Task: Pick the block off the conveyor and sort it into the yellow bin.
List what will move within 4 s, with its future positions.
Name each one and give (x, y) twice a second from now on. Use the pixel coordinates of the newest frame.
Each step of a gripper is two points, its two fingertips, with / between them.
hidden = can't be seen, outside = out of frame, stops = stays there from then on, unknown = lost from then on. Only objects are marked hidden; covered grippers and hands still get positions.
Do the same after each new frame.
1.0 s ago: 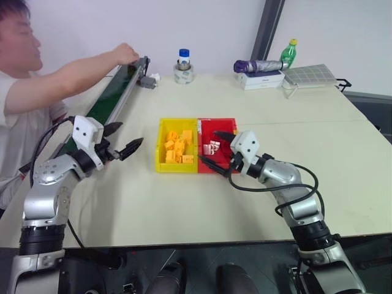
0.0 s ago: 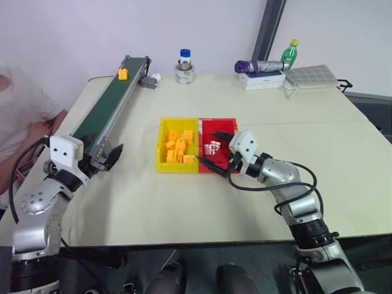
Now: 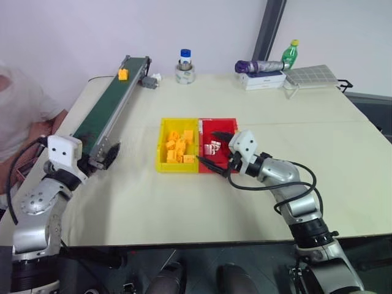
yellow block: (123, 75) (117, 81) (113, 89) (107, 97) (100, 106) (93, 115) (87, 125) (105, 128) (157, 121)
left gripper: (91, 133)/(119, 143) (44, 141)/(78, 139) (46, 135)/(79, 134) (56, 124)/(87, 123) (66, 120)/(95, 121) (69, 122)/(97, 123) (73, 127)/(95, 127) (96, 126)/(112, 127) (151, 119)/(165, 123)

